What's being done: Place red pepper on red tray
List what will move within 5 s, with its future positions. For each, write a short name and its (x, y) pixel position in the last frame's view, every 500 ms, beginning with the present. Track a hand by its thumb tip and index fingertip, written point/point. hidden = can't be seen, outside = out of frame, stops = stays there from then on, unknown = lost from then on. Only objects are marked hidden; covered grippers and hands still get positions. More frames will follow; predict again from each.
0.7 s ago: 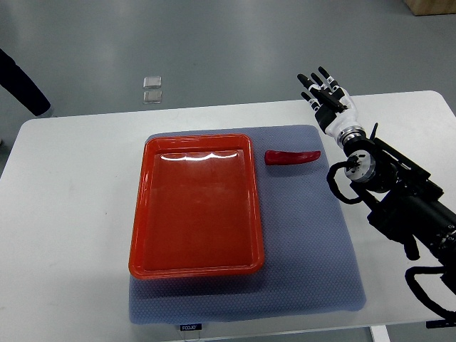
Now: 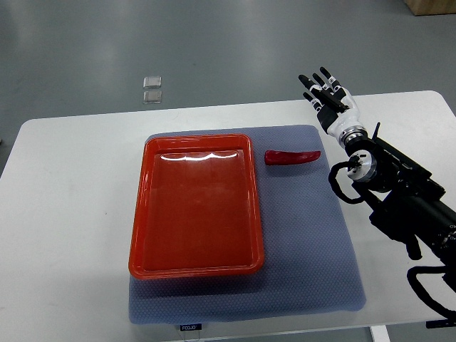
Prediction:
black and white robot hand: (300, 77)/(322, 68) (304, 72)/(327, 64) (291, 71)/(314, 55) (265, 83)/(276, 46) (254, 108)/(244, 56) (265, 142)/(240, 96) (283, 164)/(253, 126) (291, 167)/(266, 130) (297, 167)/(275, 133) (298, 165)/(277, 137) (296, 163)/(279, 146)

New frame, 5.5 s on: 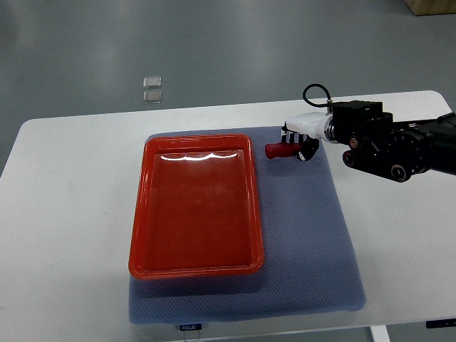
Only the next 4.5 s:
red pepper: (291, 150) (267, 122) (247, 143) (227, 164) (209, 183) stops
black and white robot hand: (297, 156)/(283, 143) (274, 129)/(259, 116) (256, 150)/(236, 129) (238, 171)/(212, 143) (222, 185)/(190, 150) (223, 131)/(209, 90) (240, 78)/(250, 44) (276, 59)/(294, 41) (301, 66)/(320, 56) (304, 74)/(325, 64)

